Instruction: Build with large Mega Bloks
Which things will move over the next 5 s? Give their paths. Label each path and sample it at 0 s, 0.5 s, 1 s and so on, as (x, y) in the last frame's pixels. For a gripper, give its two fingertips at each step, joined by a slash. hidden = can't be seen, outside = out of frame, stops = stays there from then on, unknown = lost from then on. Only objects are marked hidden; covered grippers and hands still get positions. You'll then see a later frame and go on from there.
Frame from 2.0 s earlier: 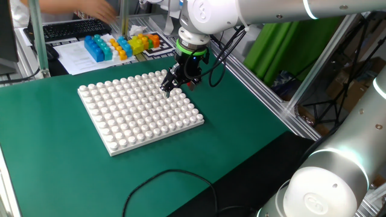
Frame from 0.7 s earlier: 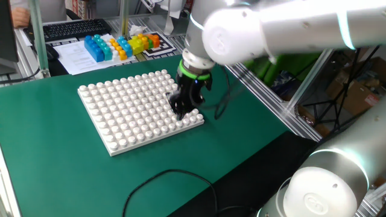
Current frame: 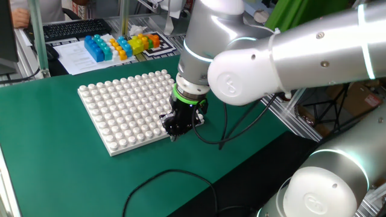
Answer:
gripper: (172, 140)/(172, 140) (170, 142)/(170, 142) (166, 140)/(166, 140) (167, 142)/(167, 142) (167, 143)/(167, 143) (167, 143)/(167, 143) (167, 144)/(167, 144) (149, 136)/(149, 136) (142, 131)/(142, 131) (161, 122)/(161, 122) (179, 108)/(179, 108)

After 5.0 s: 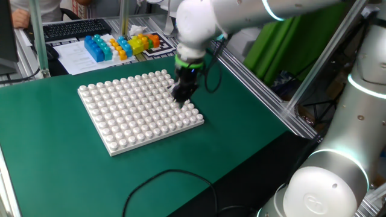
gripper: (181, 104)/(181, 104) (193, 89)/(193, 89) (198, 81)/(198, 81) stops

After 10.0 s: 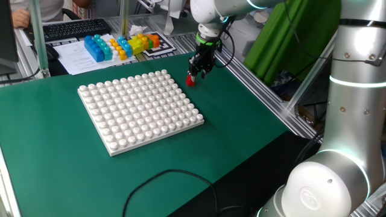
gripper: (194, 80)/(202, 79) (191, 75)/(202, 72) (193, 72)/(203, 69) (194, 75)/(201, 73) (192, 74)/(203, 72) (191, 75)/(202, 73) (190, 77)/(201, 75) (188, 77)/(199, 75) (188, 79)/(199, 78) (188, 80)/(197, 79) (189, 79)/(194, 79)

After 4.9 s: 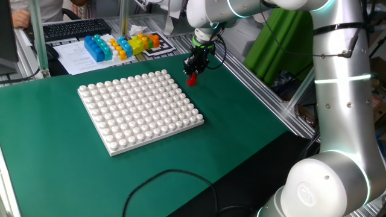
small red block: (192, 80) (188, 72) (182, 68) (176, 67) (171, 71) (170, 74) (170, 74) (171, 76) stops
gripper: (189, 80)/(194, 79) (187, 73)/(192, 72) (178, 65)/(184, 65) (173, 68)/(179, 68) (167, 72)/(173, 72) (167, 74)/(172, 74) (167, 76)/(173, 75) (168, 77)/(174, 76) (169, 78)/(174, 77) stops

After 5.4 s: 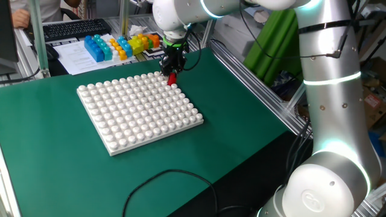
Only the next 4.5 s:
gripper: (168, 81)/(174, 80) (163, 81)/(178, 77) (159, 79)/(180, 74) (162, 76)/(178, 73) (170, 75)/(176, 75) (182, 81)/(182, 81) (186, 84)/(186, 84) stops

